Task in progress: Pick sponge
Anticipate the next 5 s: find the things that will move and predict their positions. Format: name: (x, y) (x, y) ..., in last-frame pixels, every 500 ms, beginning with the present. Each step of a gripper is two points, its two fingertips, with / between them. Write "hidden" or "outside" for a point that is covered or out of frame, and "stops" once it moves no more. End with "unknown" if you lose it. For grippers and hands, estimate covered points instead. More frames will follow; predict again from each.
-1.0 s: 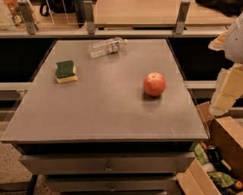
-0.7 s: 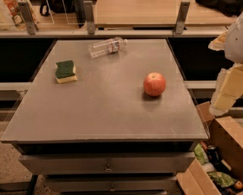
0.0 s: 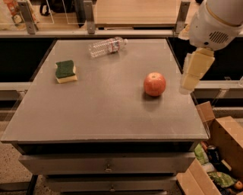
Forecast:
robot gripper: (185, 92)/(180, 37) (163, 83)/(161, 31) (144, 77)/(142, 30) (126, 74)/(125, 30) (110, 75)/(110, 33) (97, 76)/(96, 36) (88, 78)/(88, 40) (81, 81)/(82, 44) (76, 84)/(77, 48) (73, 86)/(74, 52) (71, 85)/(72, 57)

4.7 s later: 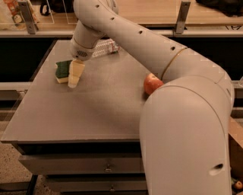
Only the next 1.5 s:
robot gripper: (72, 86)/(73, 53) (70, 85)/(72, 59) (70, 82)/(71, 63) (71, 80)/(71, 63)

